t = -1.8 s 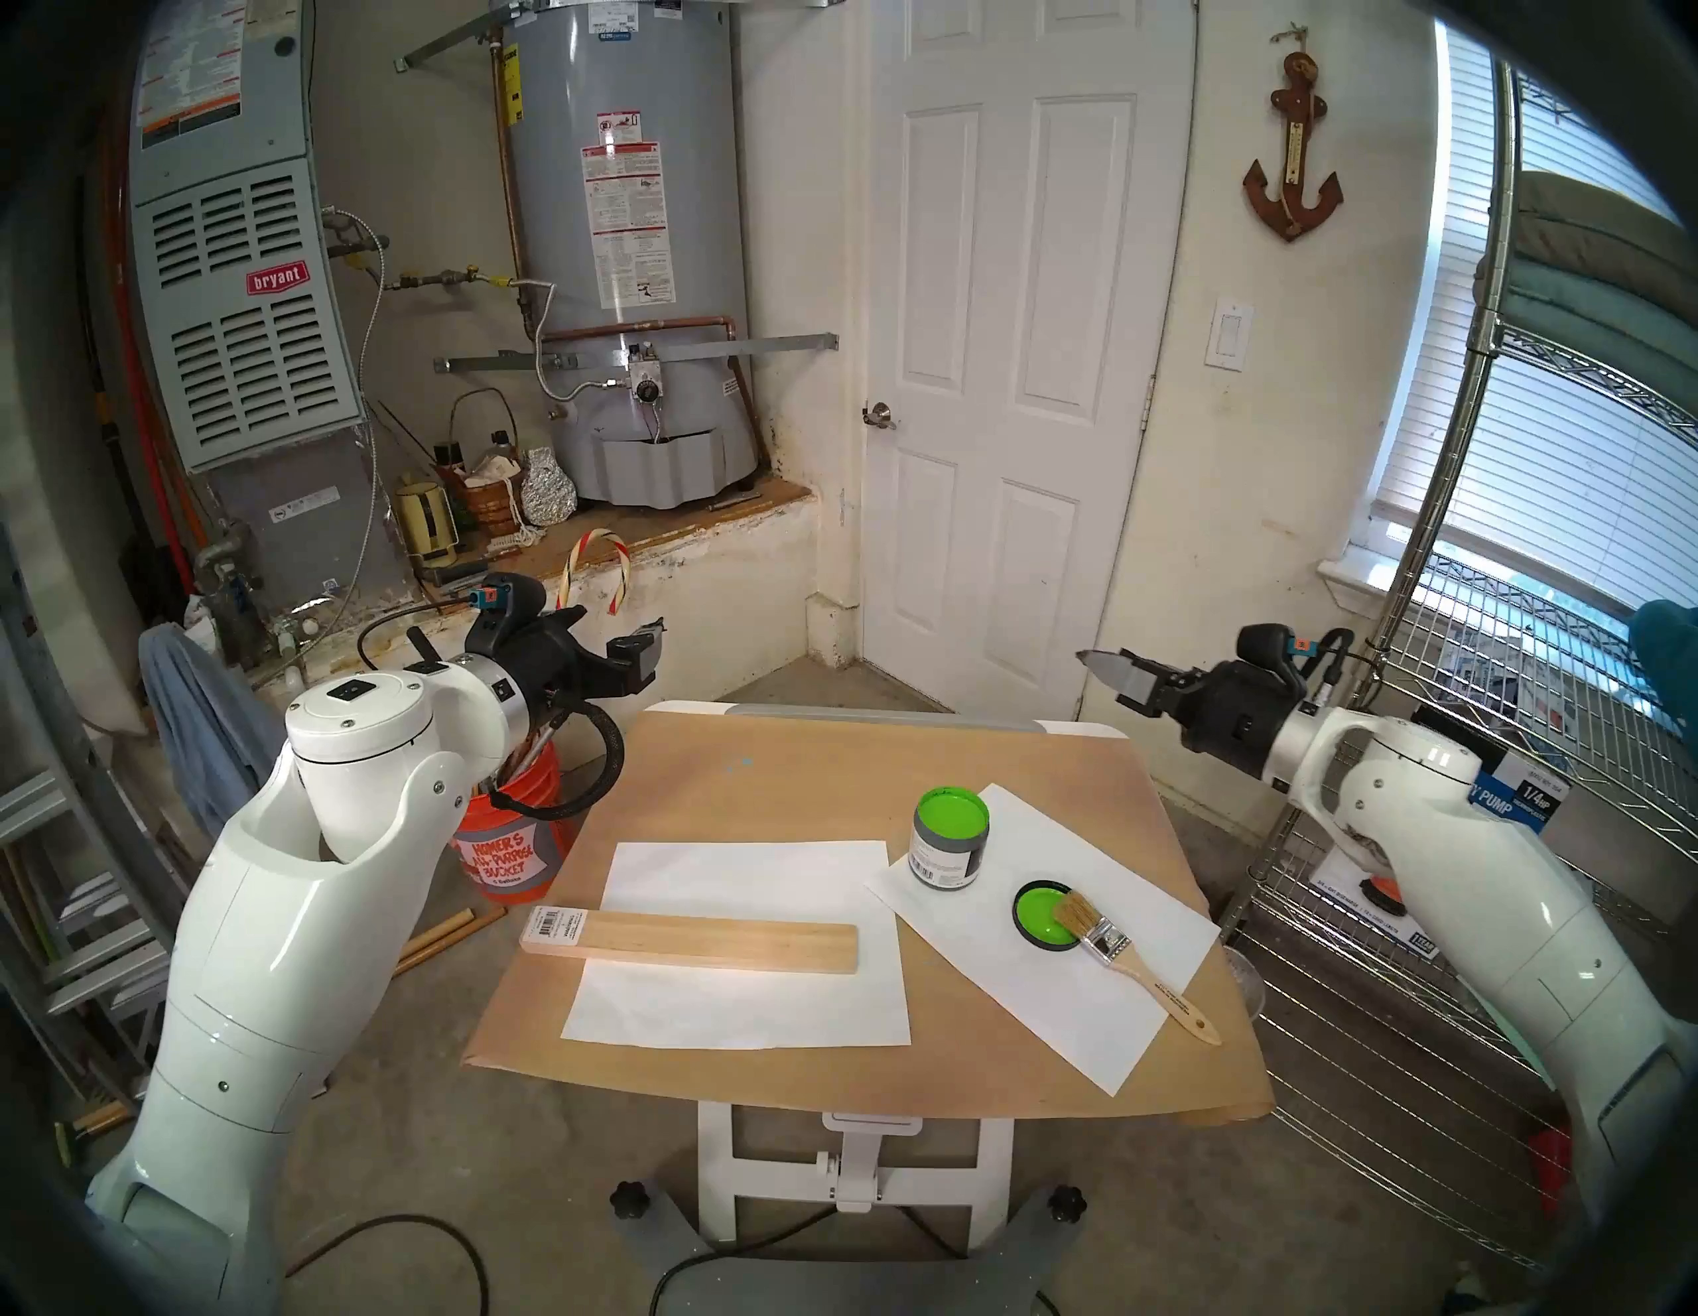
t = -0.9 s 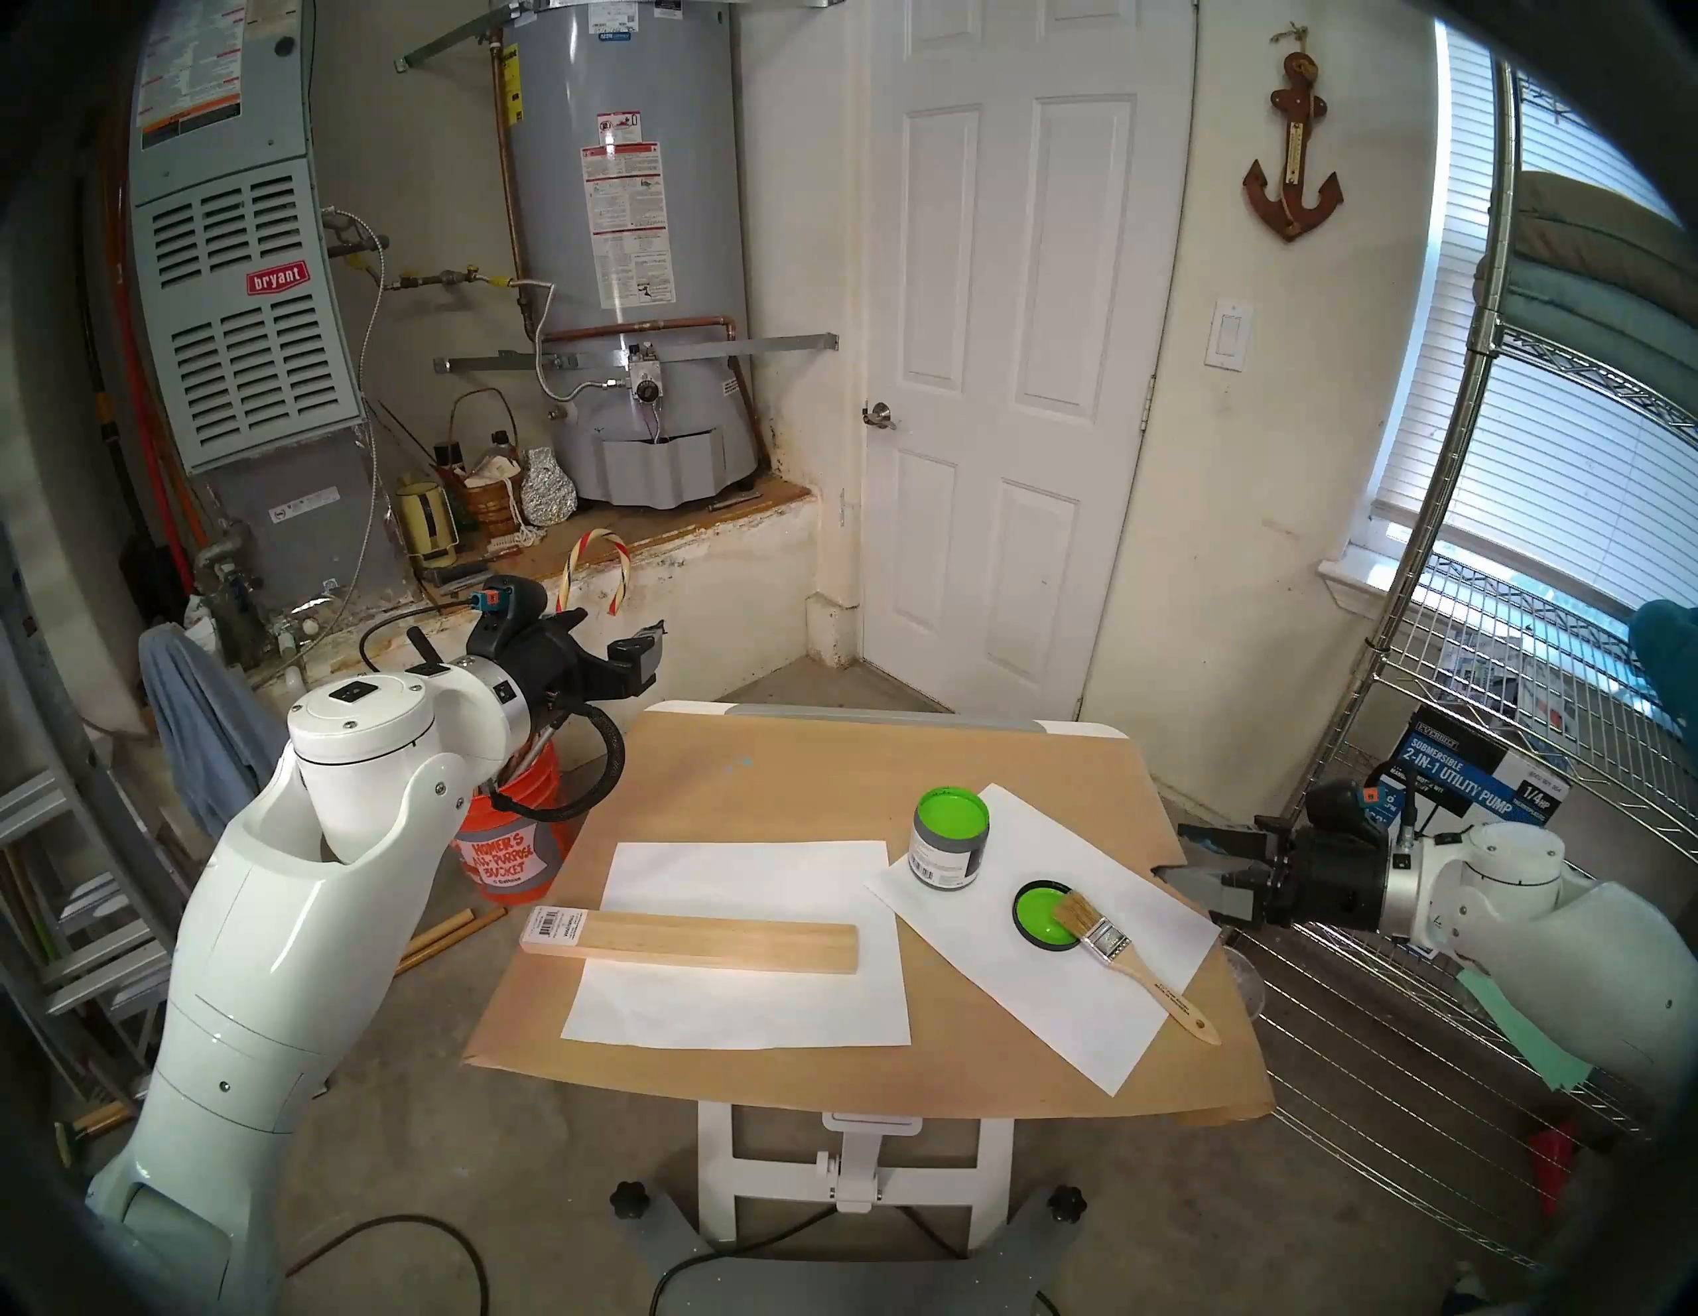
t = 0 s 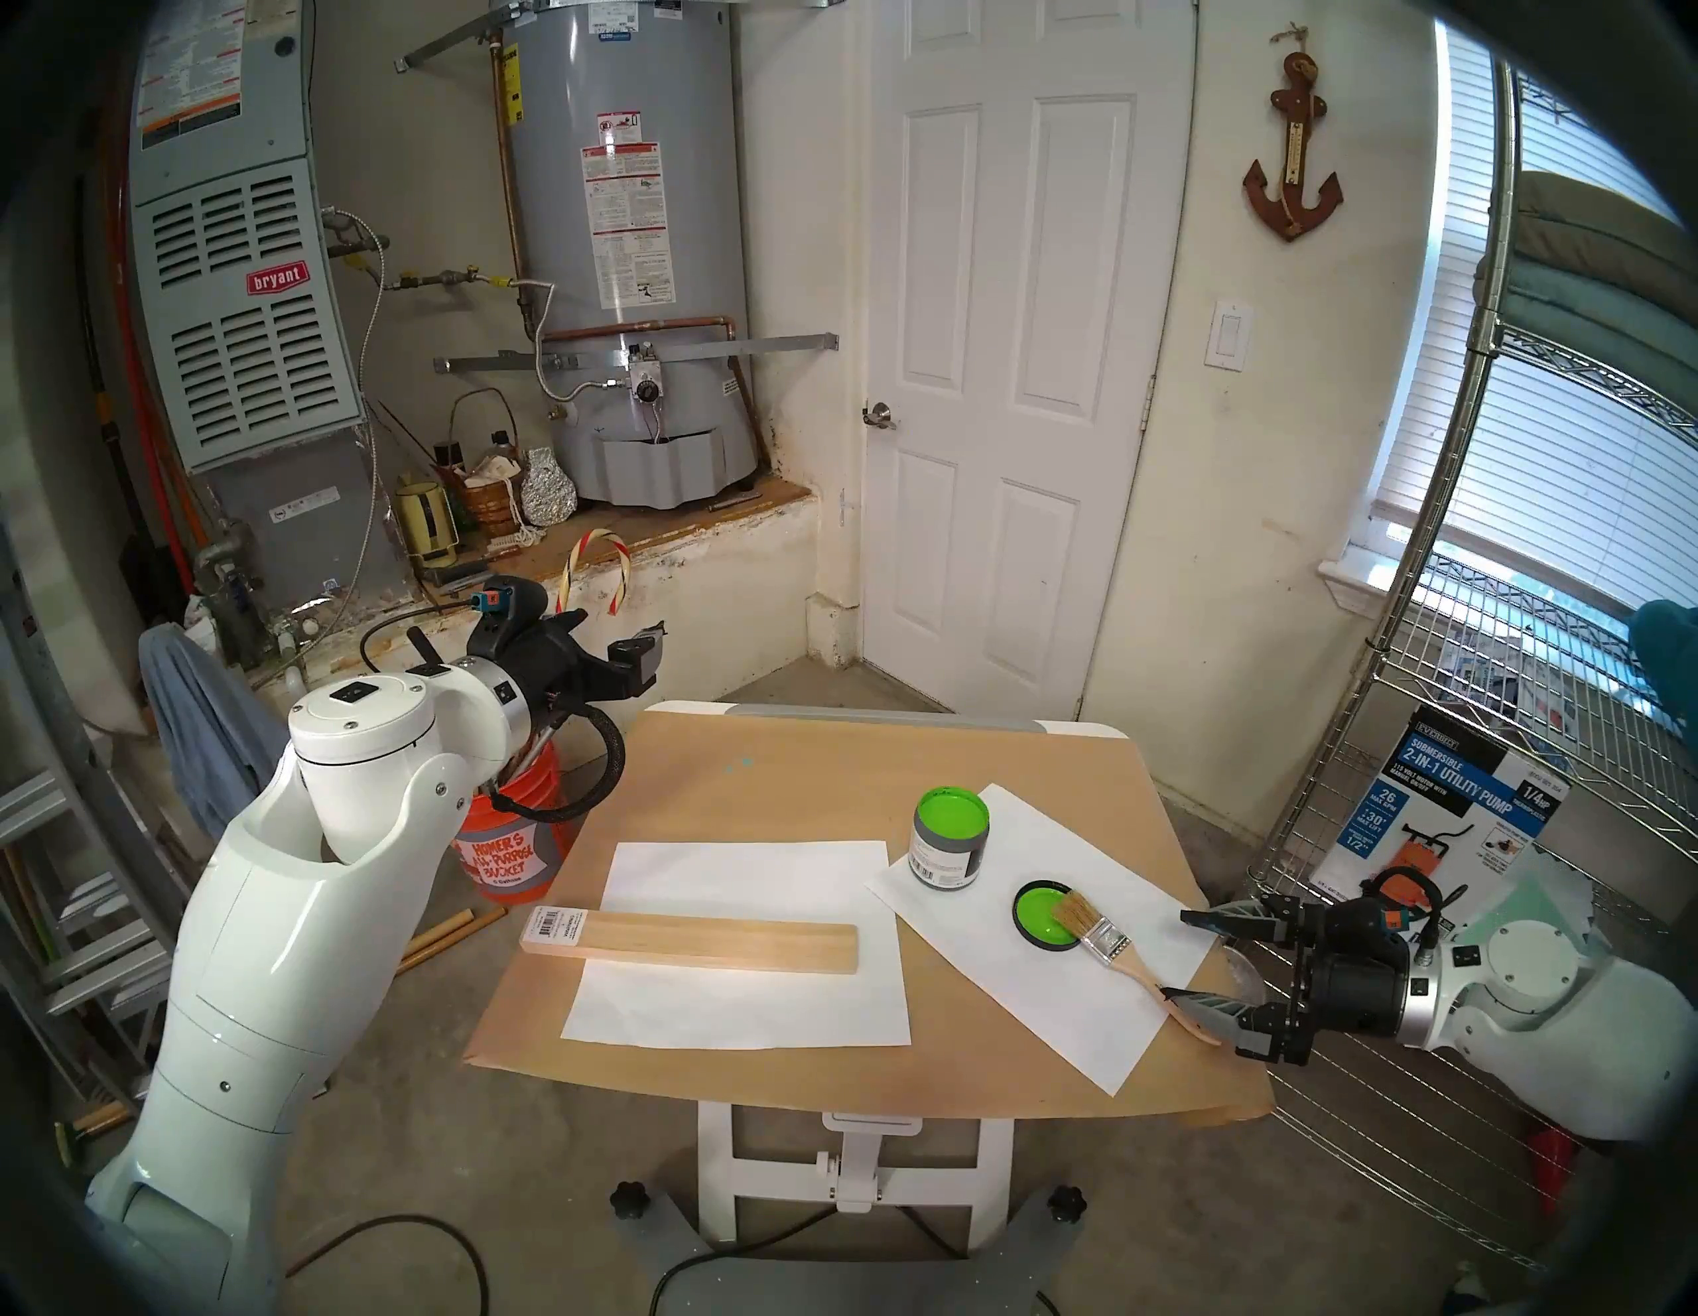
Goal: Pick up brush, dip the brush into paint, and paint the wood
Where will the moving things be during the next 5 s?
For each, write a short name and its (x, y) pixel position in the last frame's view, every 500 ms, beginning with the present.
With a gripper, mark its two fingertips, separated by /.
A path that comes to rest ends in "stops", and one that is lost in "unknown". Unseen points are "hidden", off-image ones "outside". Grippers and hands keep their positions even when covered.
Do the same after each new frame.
robot's right gripper: (1182, 919)/(1165, 988) (1210, 903)/(1181, 978) (1223, 898)/(1185, 975) (1225, 925)/(1187, 995) (1192, 952)/(1154, 1021) (1175, 950)/(1135, 1013) (1162, 956)/(1132, 1002) (1158, 957)/(1126, 1001) (1153, 961)/(1128, 996) (1147, 965)/(1136, 983) (1154, 955)/(1146, 967)

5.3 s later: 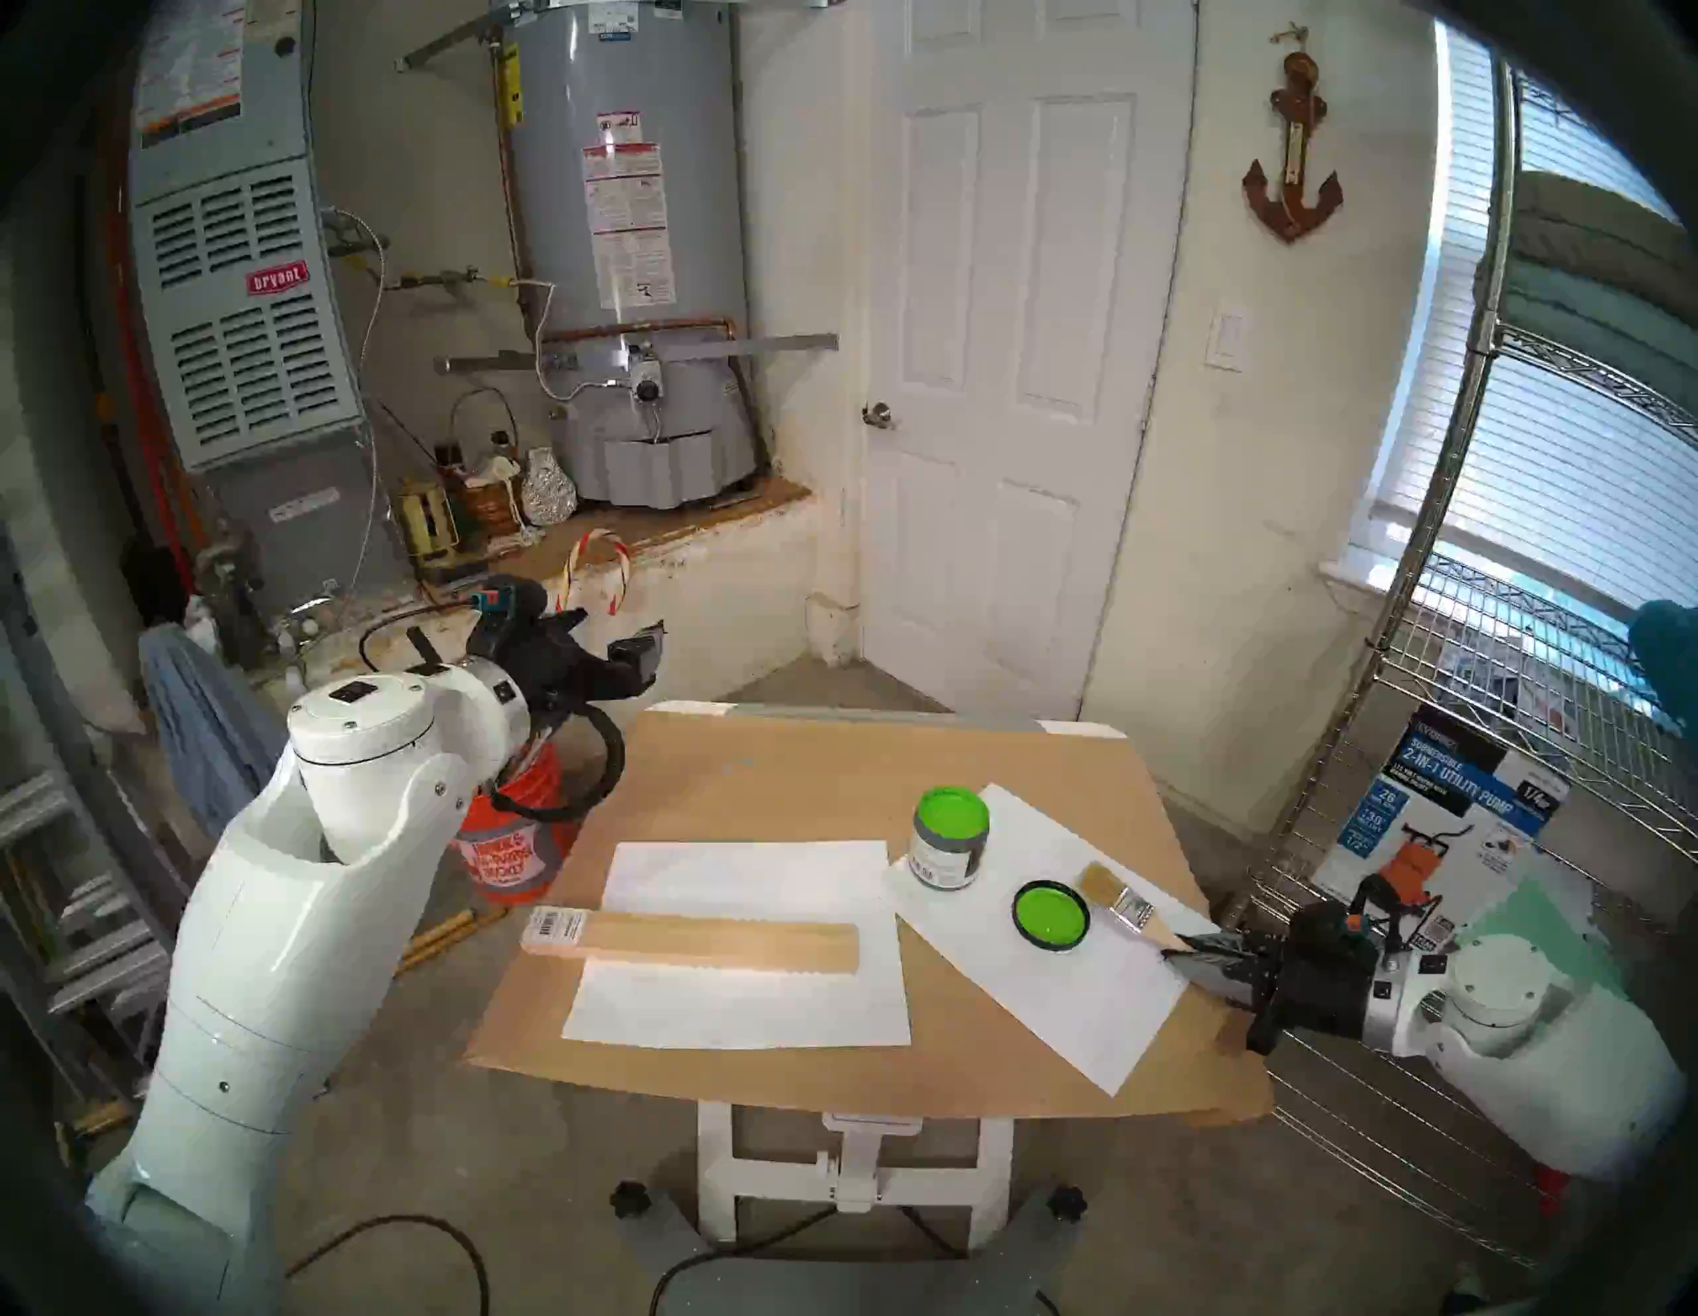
robot's right gripper: (1169, 942)/(1163, 953) (1179, 925)/(1176, 931) (1188, 914)/(1186, 921) (1192, 927)/(1191, 933) (1193, 922)/(1192, 932) (1192, 918)/(1191, 933) (1196, 921)/(1195, 936) (1197, 922)/(1196, 942) (1197, 925)/(1196, 947) (1196, 918)/(1194, 954) (1216, 862)/(1211, 907)

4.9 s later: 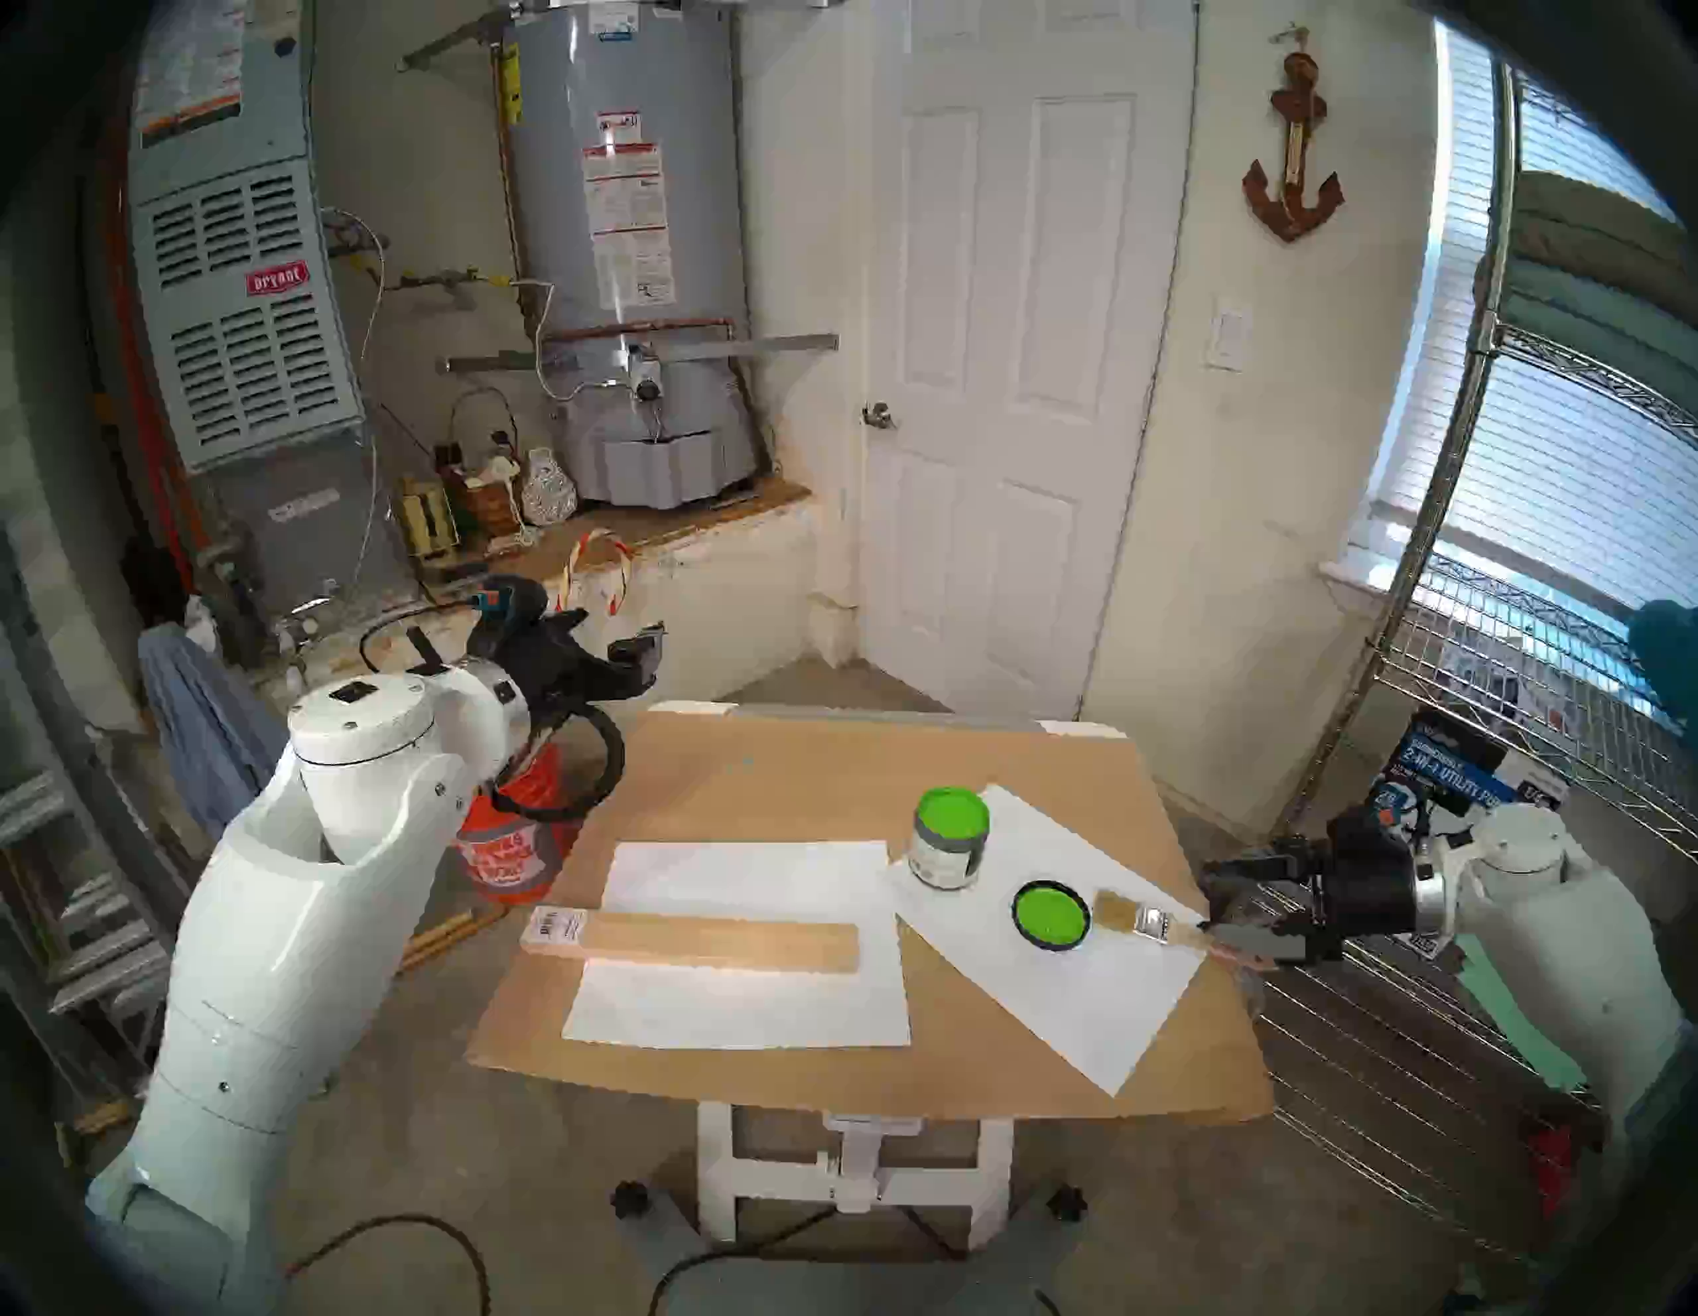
robot's right gripper: (1204, 877)/(1200, 931) (1281, 842)/(1278, 854) (1306, 909)/(1304, 893) (1287, 937)/(1281, 907) (1278, 953)/(1275, 920) (1261, 958)/(1260, 926) (1254, 961)/(1254, 927) (1247, 962)/(1246, 928) (1239, 960)/(1237, 926) stops

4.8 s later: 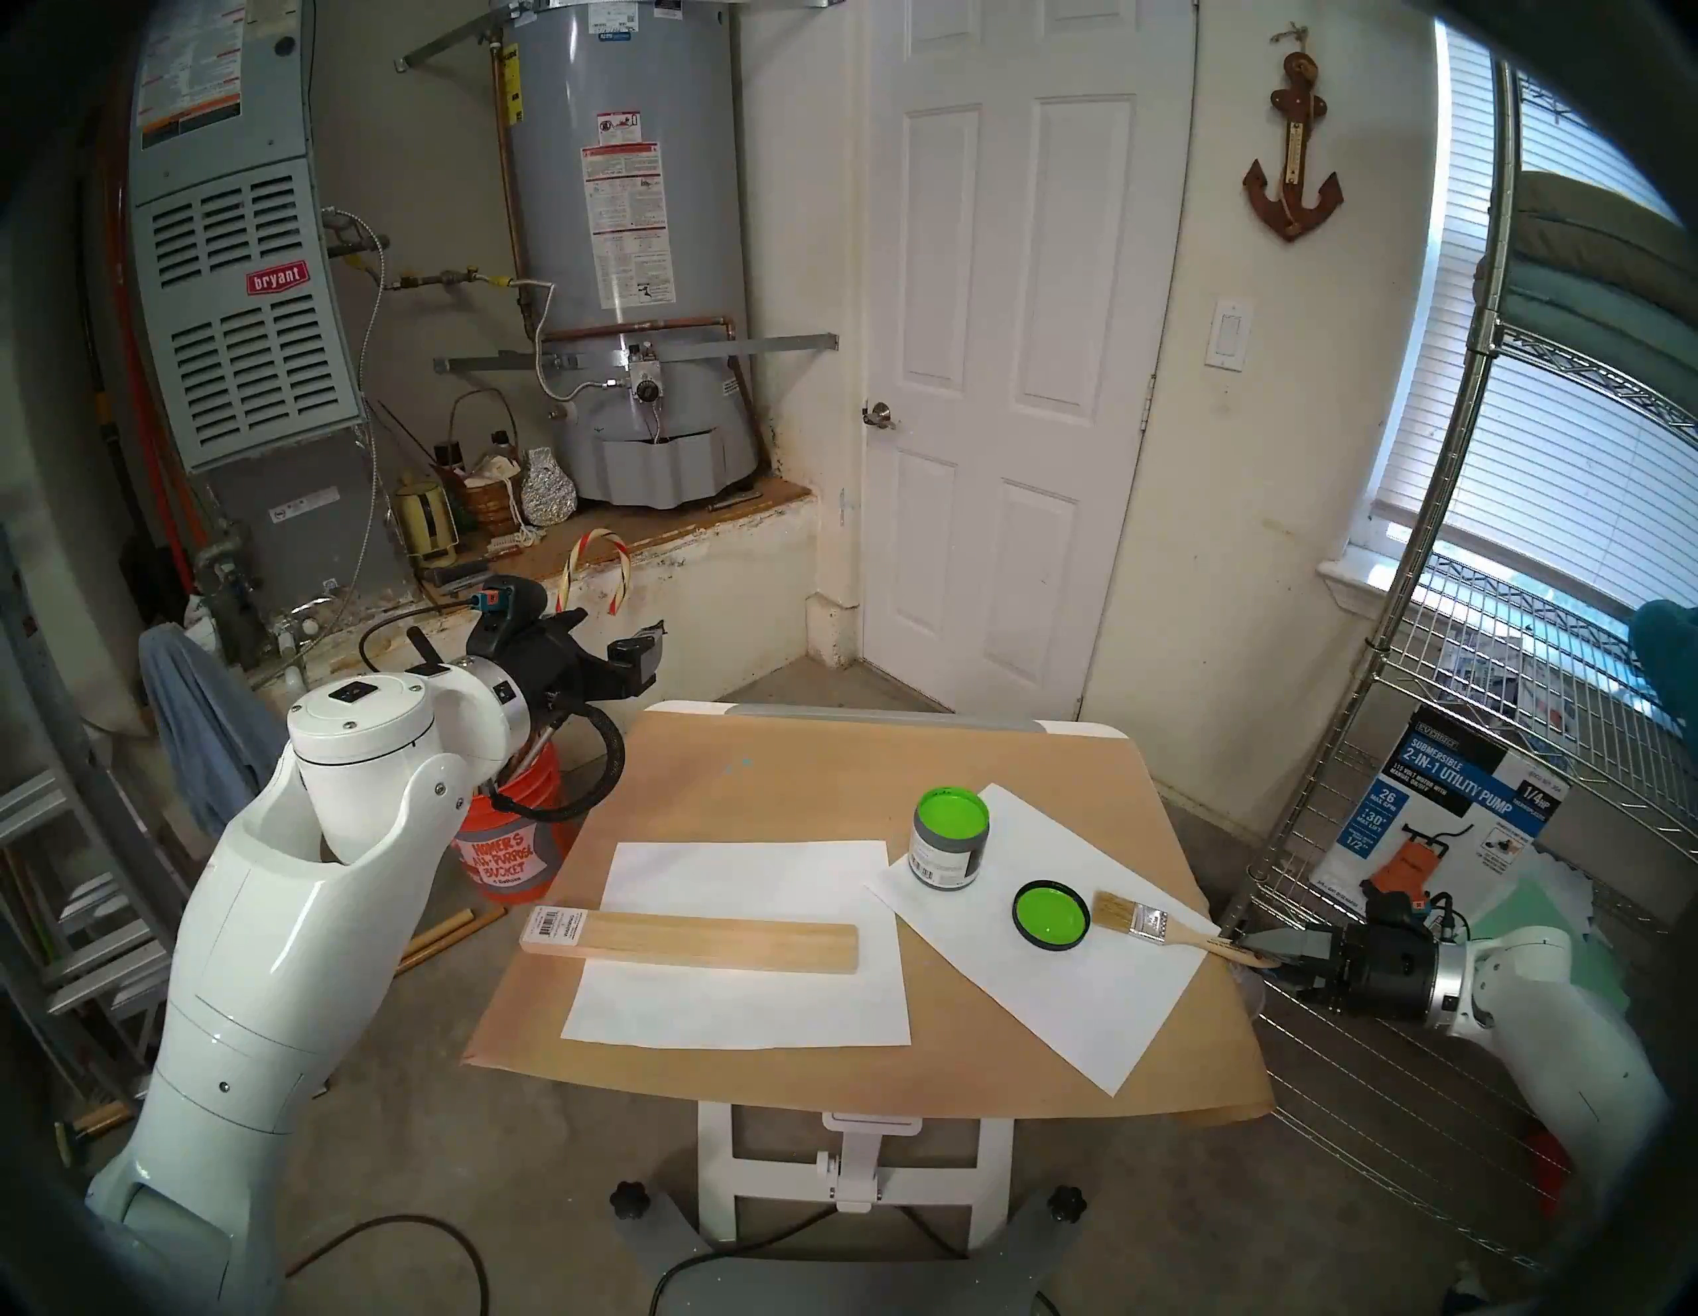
wooden paintbrush: (1178, 931) (1176, 929) (1180, 922) (1193, 901) (1192, 841) (1177, 766) (1140, 716) (1098, 688) (1070, 686) (1058, 718) (1043, 744)
robot's right gripper: (1236, 957)/(1234, 935) (1234, 956)/(1233, 939) (1238, 944)/(1238, 935) (1255, 920)/(1256, 919) (1276, 871)/(1276, 870) (1255, 771)/(1255, 770) (1218, 712)/(1217, 712) (1166, 676)/(1165, 677) (1144, 657)/(1143, 658) (1120, 693)/(1118, 695) (1122, 712)/(1121, 714)

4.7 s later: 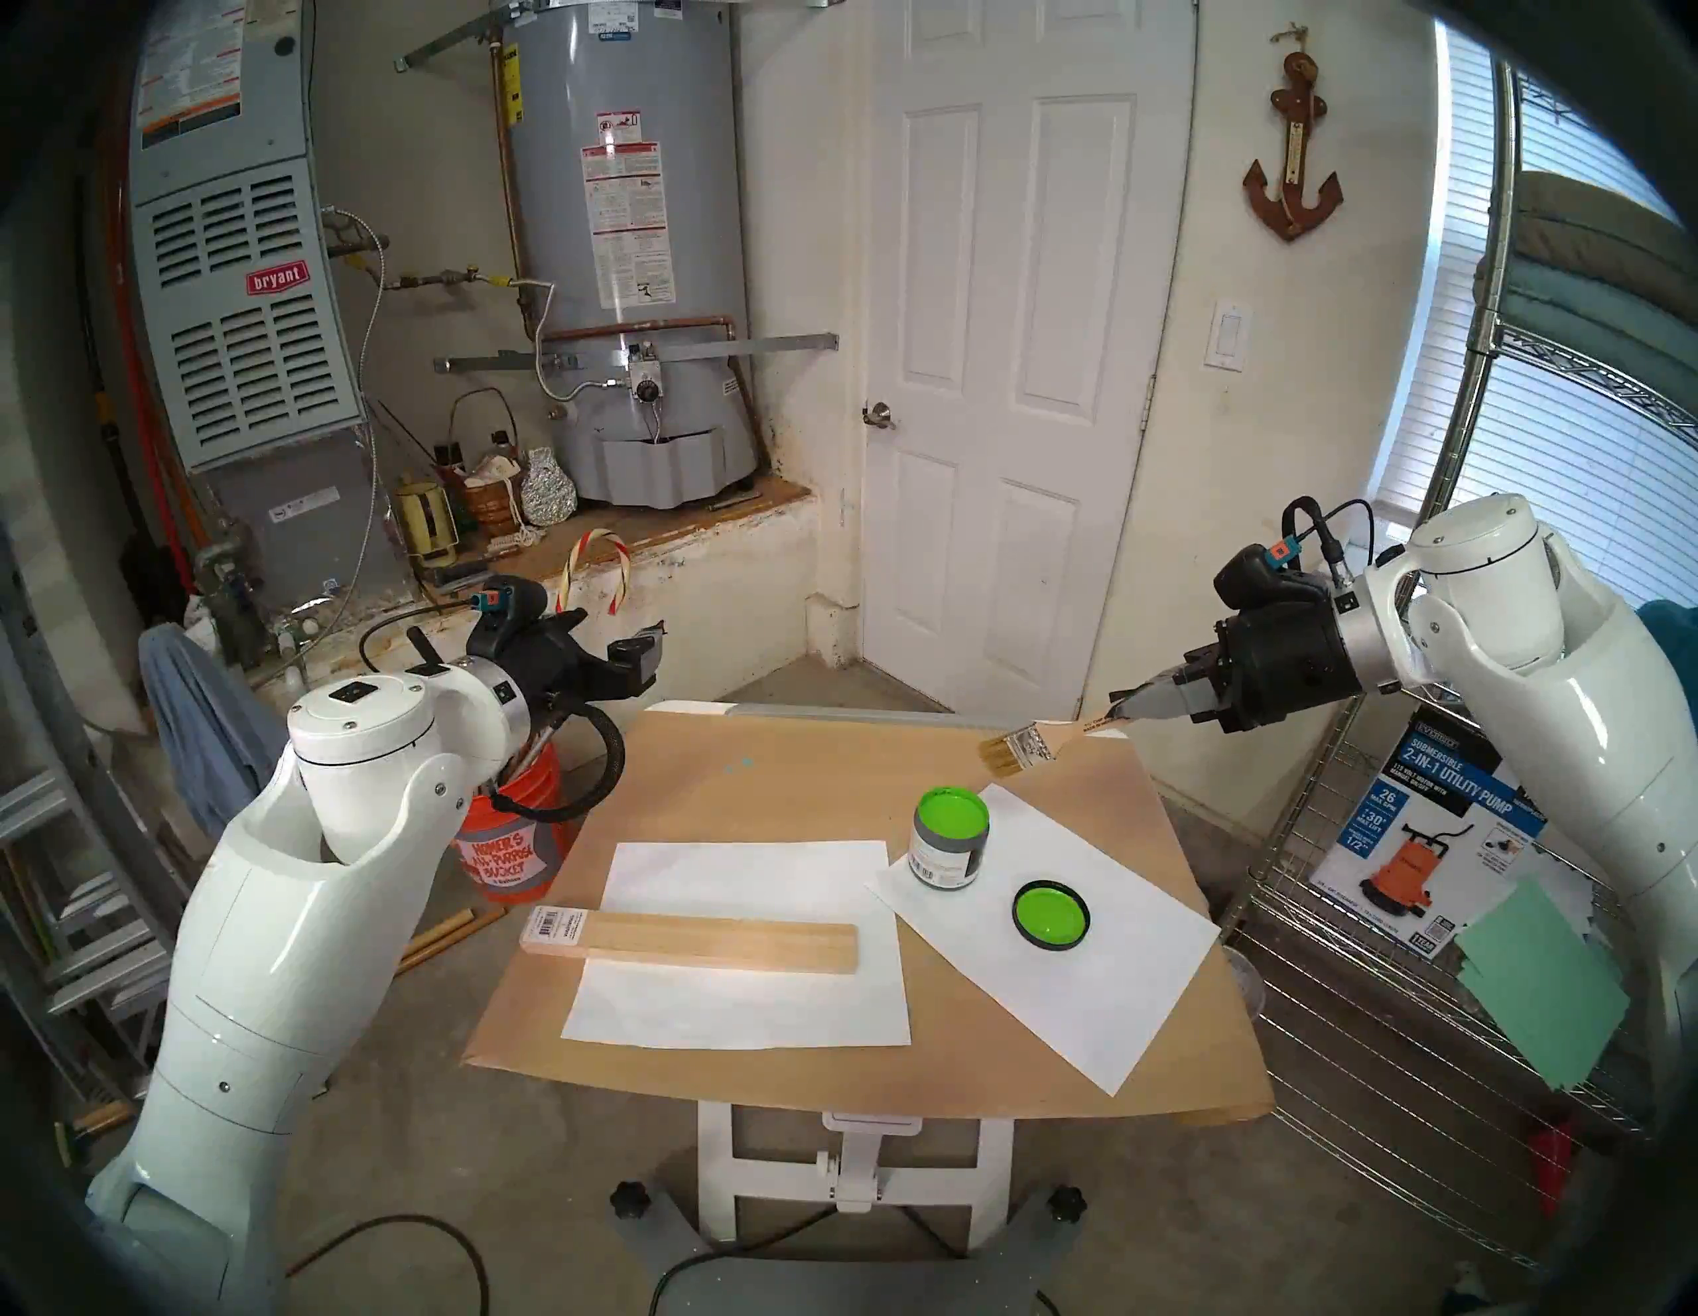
wooden paintbrush: (1056, 735) (1035, 749) (1013, 764) (999, 772) (998, 765) (1001, 757) (995, 767) (998, 764) (1016, 788) (1007, 792) (998, 792)
robot's right gripper: (1121, 704)/(1121, 706) (1116, 719)/(1115, 721) (1080, 739)/(1079, 741) (1063, 741)/(1062, 743) (1052, 738)/(1051, 741) (1059, 731)/(1058, 733) (1049, 742)/(1048, 744) (1056, 734)/(1055, 736) (1075, 757)/(1074, 759) (1059, 764)/(1058, 767) (1045, 767)/(1044, 769)

